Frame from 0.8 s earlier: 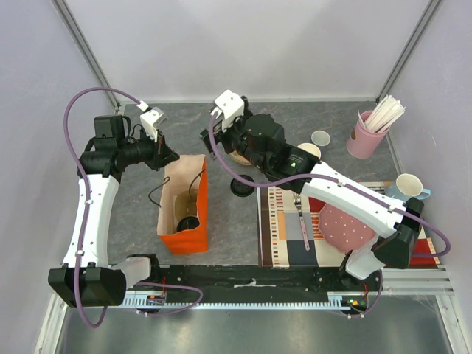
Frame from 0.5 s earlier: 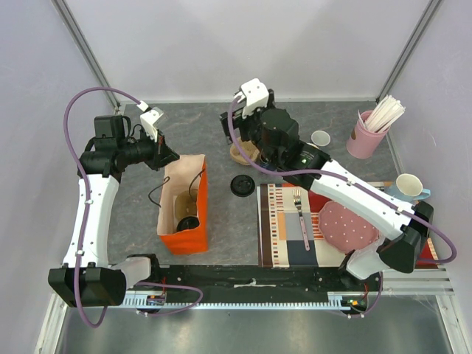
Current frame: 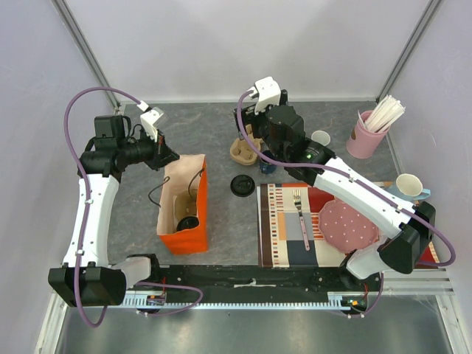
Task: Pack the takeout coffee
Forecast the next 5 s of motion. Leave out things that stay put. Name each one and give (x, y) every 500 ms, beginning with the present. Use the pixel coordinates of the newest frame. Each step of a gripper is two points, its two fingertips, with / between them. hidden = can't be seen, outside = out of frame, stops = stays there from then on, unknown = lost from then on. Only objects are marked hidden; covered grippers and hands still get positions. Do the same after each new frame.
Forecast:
robot's left gripper: (179, 156)/(179, 156) (179, 156)/(179, 156) (178, 156)/(178, 156) (174, 153)/(182, 158) (165, 144)/(182, 156) (152, 134)/(174, 147) stops
robot's right gripper: (239, 116)/(267, 105) (238, 117)/(265, 105) (224, 134)/(245, 115) (221, 142)/(240, 121) (249, 124)/(274, 110) (355, 109)/(373, 109) (363, 126)/(378, 126) (364, 124)/(374, 124) (369, 120)/(372, 119) (376, 115)/(376, 115) (406, 79)/(406, 79)

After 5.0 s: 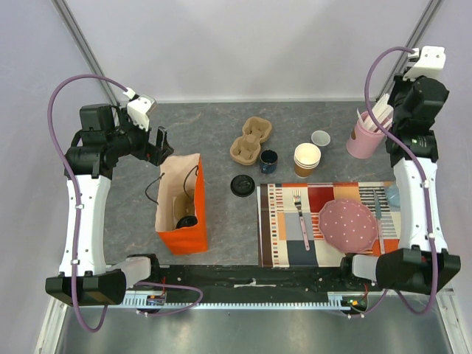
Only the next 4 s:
white wrapped straw: (382, 113) (296, 93) (216, 107) (199, 143) (192, 162) (188, 192) (187, 206) stops
robot's left gripper: (150, 137)/(173, 149) (150, 137)/(173, 149) (150, 138)/(173, 150) (150, 137)/(172, 150) (150, 137)/(172, 150) (150, 137)/(172, 150) (130, 130)/(157, 138) (118, 141)/(144, 141) (134, 161)/(157, 161)
robot's right gripper: (405, 80)/(405, 80) (364, 54)/(364, 54) (235, 89)/(235, 89) (213, 123)/(213, 123) (198, 137)/(198, 137) (186, 150)/(191, 131) (212, 114)/(231, 98) (281, 118)/(307, 113) (314, 147)/(341, 147)

